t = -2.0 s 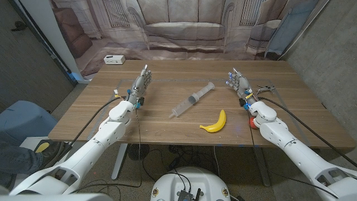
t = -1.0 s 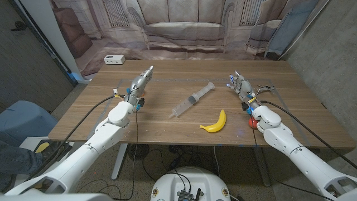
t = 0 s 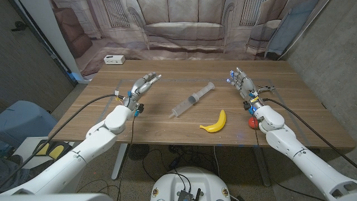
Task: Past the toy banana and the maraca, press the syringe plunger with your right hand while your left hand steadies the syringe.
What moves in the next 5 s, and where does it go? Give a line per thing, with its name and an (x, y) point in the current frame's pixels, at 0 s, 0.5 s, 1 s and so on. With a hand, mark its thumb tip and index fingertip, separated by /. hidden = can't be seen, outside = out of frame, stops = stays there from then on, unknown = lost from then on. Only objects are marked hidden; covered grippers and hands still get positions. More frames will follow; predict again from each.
left robot hand: (161, 75)/(155, 73) (165, 78)/(158, 73) (173, 80)/(165, 73) (178, 83)/(169, 75) (183, 87)/(173, 76) (189, 90)/(177, 77) (189, 93)/(179, 81) (189, 97)/(180, 84) (189, 100)/(181, 88) (191, 103)/(182, 90) (191, 105)/(182, 93)
right robot hand: (228, 80)/(231, 72) (229, 79)/(233, 70) (231, 78)/(235, 70) (233, 80)/(237, 71) (236, 81)/(240, 73) (239, 83)/(244, 76) (240, 84)/(245, 76) (242, 85)/(247, 77) stops

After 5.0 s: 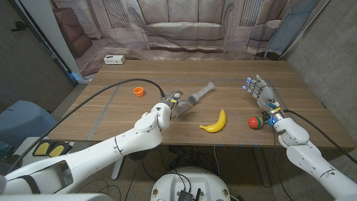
large clear plastic syringe: (192, 100) (192, 100) (192, 100) (192, 100) (192, 100) (192, 99) (192, 99) (191, 98) (189, 96) (186, 93) (189, 87)
left robot hand: (191, 105)/(182, 93) (191, 107)/(184, 95) (190, 109)/(184, 97) (189, 109)/(183, 98) (187, 109)/(183, 99) (186, 108)/(183, 98) (185, 107)/(182, 97) (184, 106)/(181, 96) (182, 103)/(180, 93) (181, 100)/(178, 91) (182, 96)/(179, 86)

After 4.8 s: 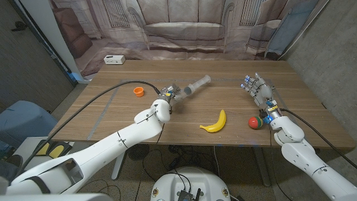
large clear plastic syringe: (187, 90) (190, 81) (192, 75) (192, 73) (193, 72) (193, 71) (194, 71) (195, 70) (196, 69) stops
left robot hand: (181, 99)/(178, 88) (184, 93)/(181, 82) (184, 89)/(180, 77) (184, 88)/(180, 76) (185, 87)/(181, 75) (185, 87)/(181, 74) (185, 87)/(182, 74) (186, 86)/(182, 73) (186, 86)/(183, 73) stops
right robot hand: (242, 85)/(247, 77) (242, 84)/(248, 76) (242, 83)/(248, 74) (242, 78)/(247, 69) (243, 73)/(247, 64) (243, 67)/(247, 58) (244, 59)/(247, 50) (241, 54)/(244, 44) (236, 53)/(238, 42) (231, 51)/(233, 41) (227, 52)/(228, 42)

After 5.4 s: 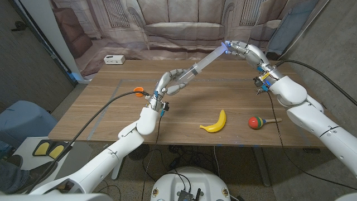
right robot hand: (226, 52)/(226, 43) (225, 54)/(225, 43) (224, 55)/(224, 44) (224, 56)/(224, 44) (222, 57)/(222, 46) (221, 59)/(220, 47) (220, 60)/(220, 48) (220, 61)/(219, 49) (219, 62)/(218, 50) (218, 63)/(218, 51) (217, 64)/(217, 52)

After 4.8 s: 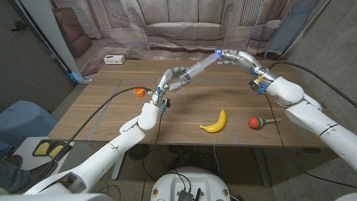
right robot hand: (218, 64)/(217, 52) (217, 65)/(216, 53) (216, 65)/(215, 54) (216, 66)/(214, 55) (215, 68)/(213, 57) (215, 69)/(213, 59) (215, 70)/(212, 60) (214, 71)/(212, 61) stops

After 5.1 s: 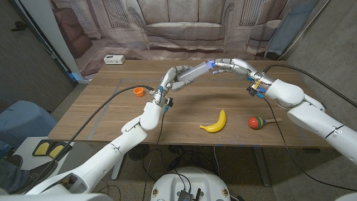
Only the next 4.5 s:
large clear plastic syringe: (191, 73) (191, 73) (191, 73) (190, 73) (189, 73) (186, 73) (184, 75) (183, 78) (181, 82) (178, 84)
left robot hand: (192, 80)/(191, 68) (192, 80)/(191, 68) (192, 80)/(191, 68) (192, 80)/(190, 68) (190, 80)/(189, 68) (188, 81)/(186, 68) (186, 82)/(184, 70) (184, 85)/(183, 73) (183, 88)/(181, 76) (181, 90)/(179, 78)
right robot hand: (213, 73)/(210, 62) (213, 72)/(211, 62) (215, 72)/(213, 62) (216, 70)/(215, 59) (217, 69)/(217, 57) (220, 68)/(220, 57) (222, 70)/(223, 59) (225, 73)/(226, 61) (227, 75)/(229, 64) (229, 77)/(231, 66)

